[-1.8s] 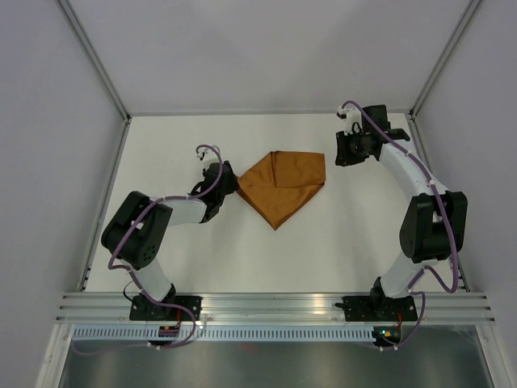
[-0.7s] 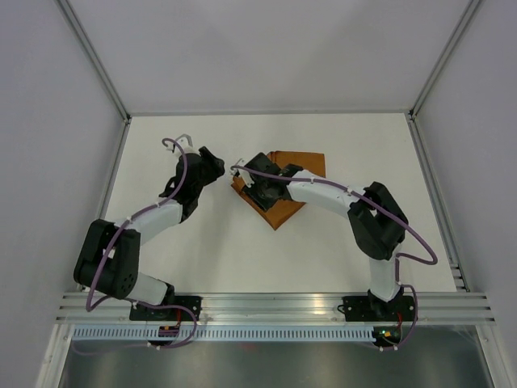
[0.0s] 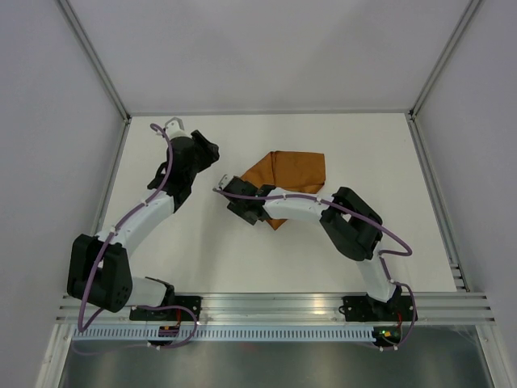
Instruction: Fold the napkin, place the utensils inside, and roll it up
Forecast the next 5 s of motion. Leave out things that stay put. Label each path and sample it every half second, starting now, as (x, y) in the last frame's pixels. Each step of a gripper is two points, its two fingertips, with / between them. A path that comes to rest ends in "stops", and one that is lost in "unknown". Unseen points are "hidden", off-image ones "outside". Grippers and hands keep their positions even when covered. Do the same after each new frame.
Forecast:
brown cloth napkin: (284, 183) (284, 183) (284, 183) (281, 184) (278, 185) (276, 186) (281, 199) (291, 212) (298, 214) (297, 215) (294, 216)
robot's left gripper: (204, 153)/(216, 146) (202, 153)/(214, 145) (204, 153)/(216, 146) (206, 154)/(218, 147) (211, 169)/(222, 163) (225, 191)/(235, 188) (244, 194)/(255, 199) (260, 193)/(268, 204) (269, 207)/(274, 218) (265, 198)/(271, 208) (258, 189)/(266, 198)
robot's right gripper: (254, 213)/(262, 200) (253, 210)/(259, 200) (254, 206)/(261, 198) (257, 202)/(259, 200) (257, 202)/(259, 201) (257, 211)/(258, 209) (265, 224)/(266, 223) (274, 235)/(275, 235) (278, 236)/(278, 236) stops

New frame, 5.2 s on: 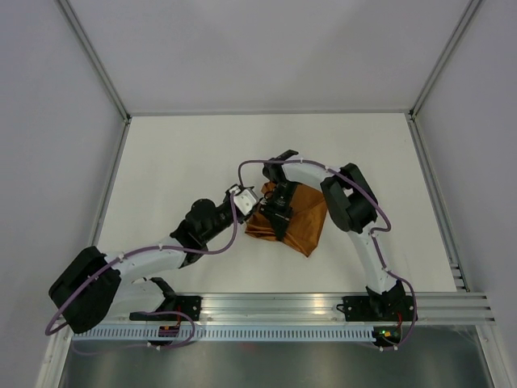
brown cloth napkin: (291, 217) (286, 217) (285, 217) (285, 217) (285, 217) (285, 217) (286, 217) (286, 216) (285, 214) (283, 208) (282, 203)
robot's left gripper: (255, 187)/(263, 196) (258, 191)/(265, 202) (275, 224)/(278, 236) (267, 234)/(270, 249) (266, 230)/(269, 245) (271, 232)/(273, 246) (273, 237)/(274, 243) (276, 237)/(276, 237) stops
robot's right gripper: (279, 239)/(279, 238) (280, 240)/(280, 239) (280, 240)/(280, 239) (280, 240)/(280, 239) (280, 240)/(280, 239) (280, 240)/(280, 239) (280, 240)/(281, 239) (282, 240)/(282, 238) (285, 240)/(286, 233) (286, 233)/(287, 222) (290, 221)/(293, 208)

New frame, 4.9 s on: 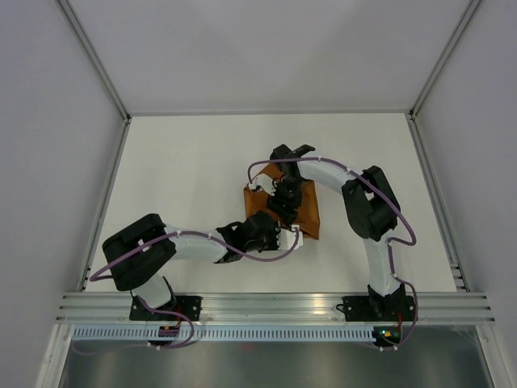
robot's right gripper: (287, 224)/(290, 212) (300, 220)/(302, 206) (317, 223)/(321, 207) (311, 225)/(315, 208) (303, 229)/(307, 211) (302, 238)/(304, 220) (299, 242)/(300, 224) (296, 246)/(294, 231) (294, 241)/(292, 231) (291, 234)/(291, 233) (289, 235)/(289, 235)

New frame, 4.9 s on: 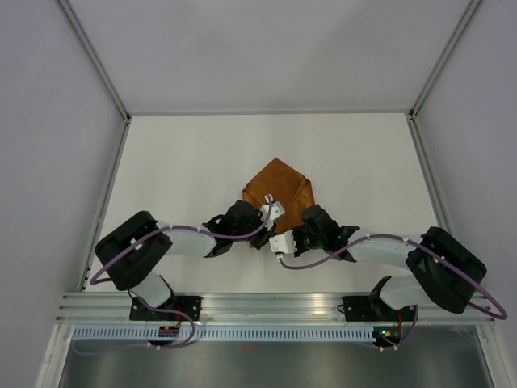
robot's left gripper: (276, 234)/(277, 236) (272, 231)/(276, 236) (258, 218)/(264, 223) (235, 203)/(241, 205) (266, 199)/(273, 205) (283, 220)/(287, 229) (287, 233)/(290, 244) (290, 240)/(292, 249) (289, 236)/(290, 243) (291, 240)/(291, 240) (291, 238)/(291, 238)

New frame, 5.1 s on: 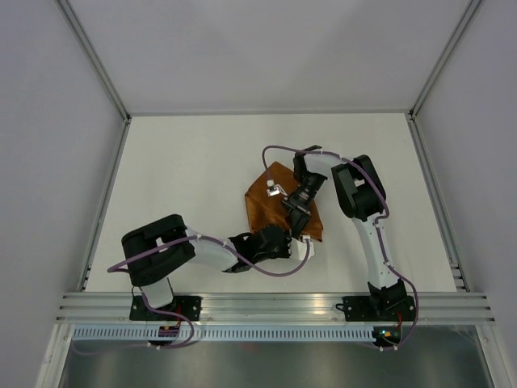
robot's left gripper: (291, 238)/(291, 238) (289, 242)/(289, 242) (285, 237)/(285, 237) (283, 233)/(283, 233) (284, 234)/(284, 234) (284, 234)/(284, 234) (284, 234)/(284, 234) (281, 233)/(281, 233) (276, 217)/(278, 219) (248, 193)/(252, 194) (245, 192)/(249, 194)
robot's right gripper: (294, 237)/(295, 236) (297, 216)/(299, 212) (315, 200)/(317, 192) (314, 220)/(316, 208) (297, 239)/(297, 224) (290, 241)/(289, 226) (290, 238)/(289, 229) (285, 230)/(285, 230) (285, 229)/(285, 229) (286, 227)/(286, 227) (286, 225)/(286, 225)

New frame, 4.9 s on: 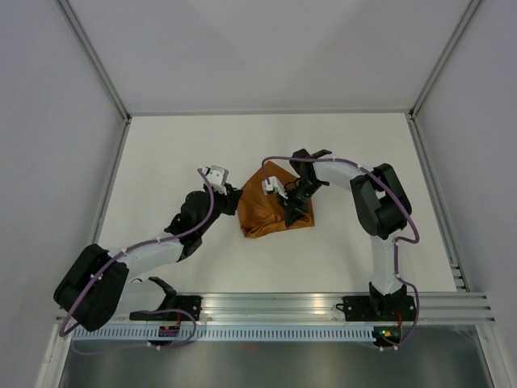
brown cloth napkin: (274, 203) (281, 206) (283, 207) (283, 207) (284, 206) (285, 206) (285, 203) (284, 206) (284, 212) stops
robot's left gripper: (238, 188)/(242, 190) (268, 207)/(272, 211) (284, 225)/(286, 231) (287, 236)/(289, 242) (290, 231)/(291, 237) (291, 232)/(292, 235) (291, 232)/(291, 234) (290, 233)/(290, 235) (291, 236)/(291, 236) stops
robot's right gripper: (286, 224)/(286, 224) (290, 230)/(290, 230) (291, 233)/(291, 233) (292, 233)/(292, 233) (292, 232)/(292, 232) (292, 231)/(292, 231) (293, 230)/(294, 227) (298, 204)/(300, 199) (309, 184)/(312, 179) (336, 185)/(339, 178) (326, 239)/(325, 221)

